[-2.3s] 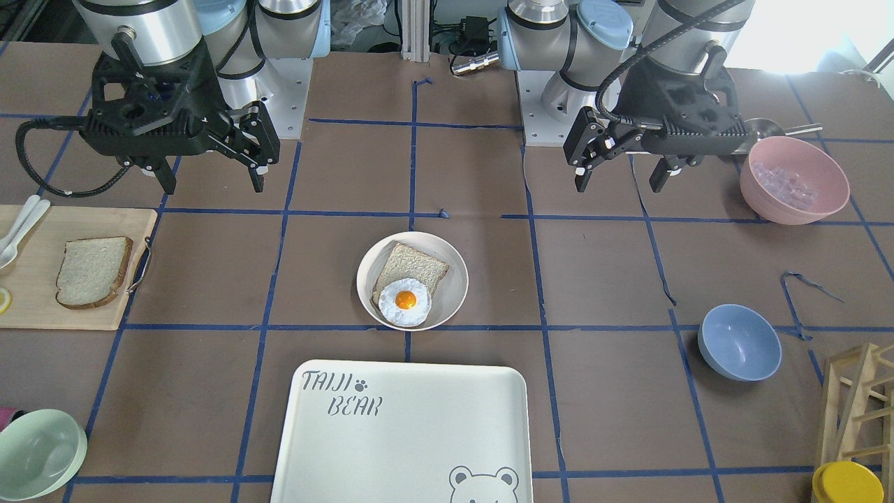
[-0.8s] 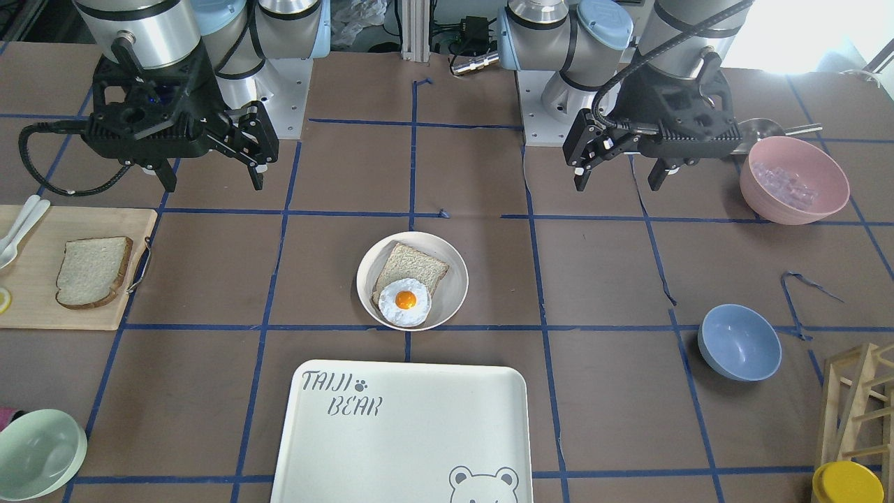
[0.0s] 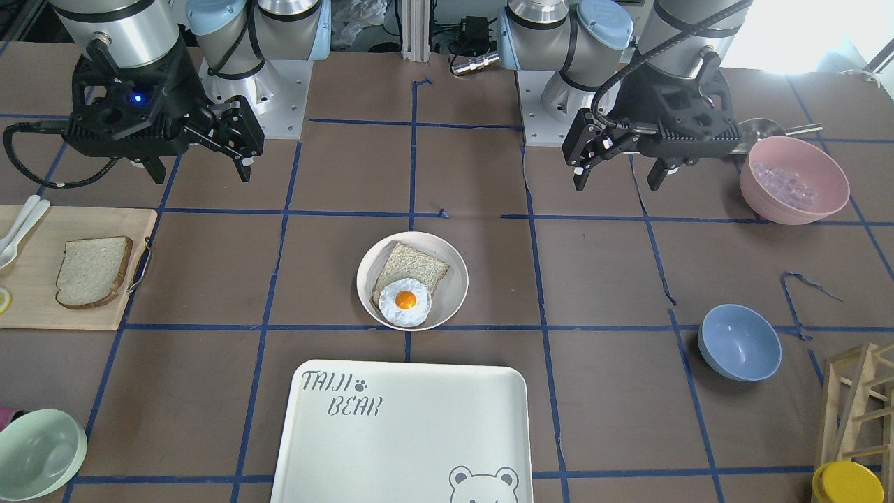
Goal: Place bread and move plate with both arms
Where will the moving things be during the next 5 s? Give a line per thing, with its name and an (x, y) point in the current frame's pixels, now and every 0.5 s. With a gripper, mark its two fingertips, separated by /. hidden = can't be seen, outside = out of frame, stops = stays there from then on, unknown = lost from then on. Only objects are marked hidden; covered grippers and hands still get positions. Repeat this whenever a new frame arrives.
robot's right gripper: (245, 175)/(169, 177) (219, 184)/(142, 185) (118, 226)/(55, 229) (67, 268)/(18, 276) (80, 272)/(37, 280) (95, 265)/(59, 273) (97, 261)/(66, 268) (84, 259)/(76, 261) (78, 259)/(73, 260) (75, 260)/(72, 260) (63, 256)/(62, 256)

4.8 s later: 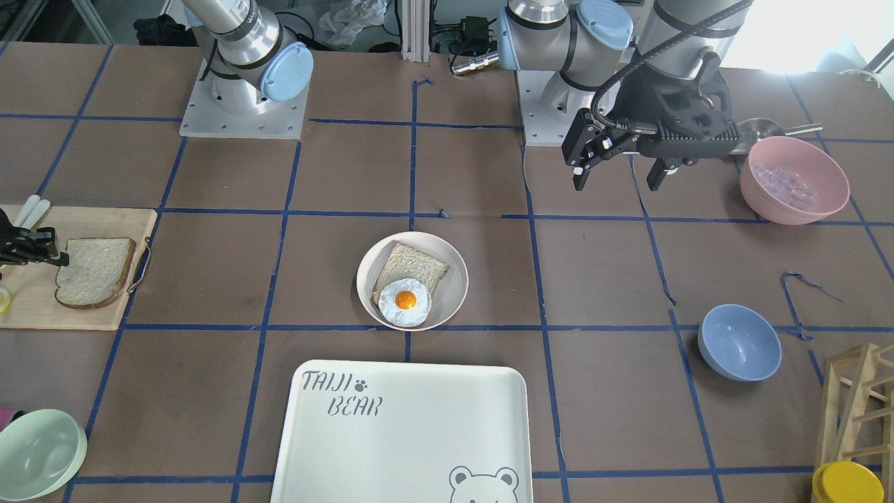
plain bread slice: (95, 272) (102, 270) (108, 268) (164, 269) (278, 275) (392, 280) (426, 277) stops
robot's right gripper: (68, 259)/(67, 259) (54, 251)/(52, 252) (45, 240)/(43, 241) (160, 247)/(158, 248) (360, 248)/(359, 248) (414, 259)/(413, 259) (409, 250)/(407, 250) (403, 249)/(402, 249) (399, 251)/(396, 251) (387, 262)/(372, 262) (350, 282)/(315, 285)

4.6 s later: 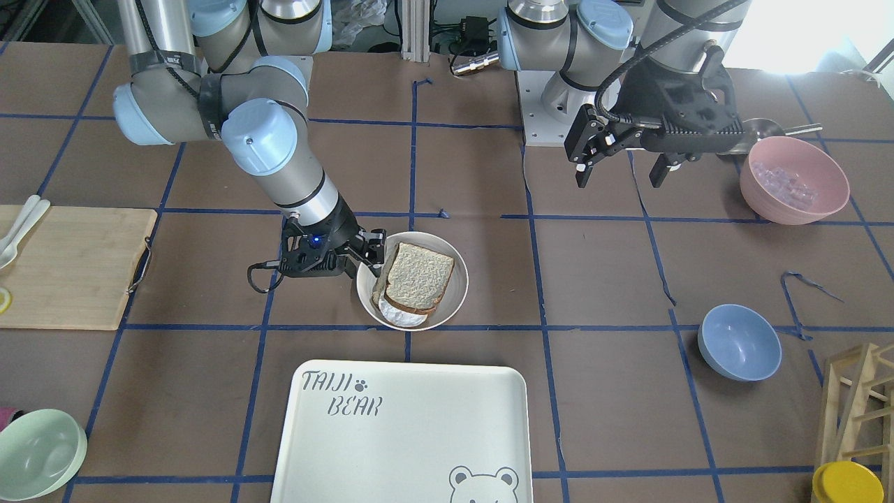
plain bread slice: (419, 278) (419, 278) (419, 278) (419, 278) (419, 278) (419, 278) (418, 281) (417, 285) (416, 290) (417, 304) (418, 327)
round white plate: (412, 281) (412, 281) (412, 281) (412, 281) (412, 281) (412, 281) (411, 285) (410, 291) (409, 297) (411, 313) (413, 338)
bread slice with egg topping: (411, 275) (411, 275) (411, 275) (411, 275) (411, 275) (411, 275) (410, 279) (408, 286) (407, 292) (407, 308) (408, 334)
fried egg: (405, 302) (405, 302) (405, 302) (405, 302) (405, 302) (405, 302) (406, 306) (408, 312) (410, 318) (413, 334) (417, 361)
robot's left gripper: (650, 182)/(582, 183) (648, 181)/(581, 181) (633, 198)/(568, 199) (567, 264)/(512, 268) (505, 298)/(456, 302) (486, 300)/(442, 298) (488, 300)/(450, 296) (477, 300)/(460, 298) (466, 297)/(464, 297) (462, 296)/(460, 296) (477, 327)/(475, 327)
robot's right gripper: (377, 270)/(356, 271) (332, 283)/(293, 287) (243, 233)/(182, 239) (227, 189)/(147, 196) (237, 174)/(159, 180) stops

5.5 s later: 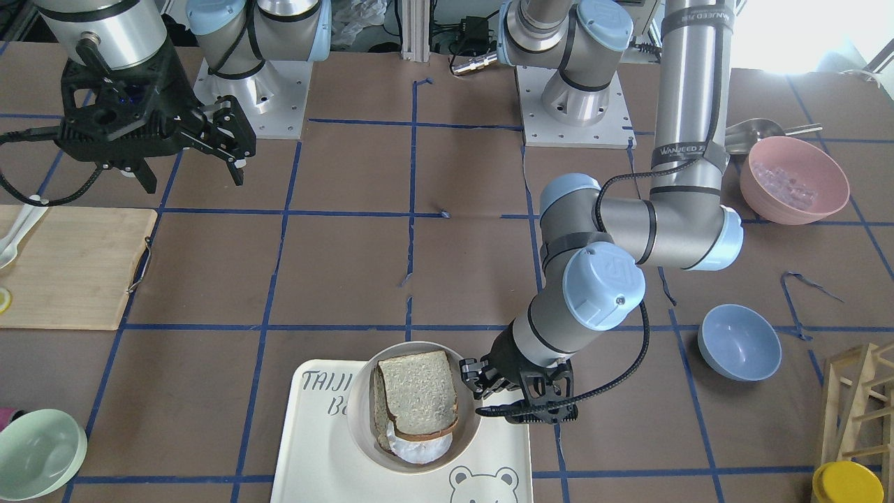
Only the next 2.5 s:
plain bread slice: (418, 394) (416, 416) (415, 432) stops
round white plate: (413, 405) (411, 425) (409, 439) stops
bread slice with egg topping: (408, 402) (405, 423) (404, 437) stops
fried egg: (419, 433) (417, 455) (416, 471) stops
robot's left gripper: (479, 393)/(477, 393) (474, 426)/(472, 426) (488, 418)/(464, 419) (550, 338)/(489, 342) (596, 206)/(529, 210) (606, 176)/(538, 175)

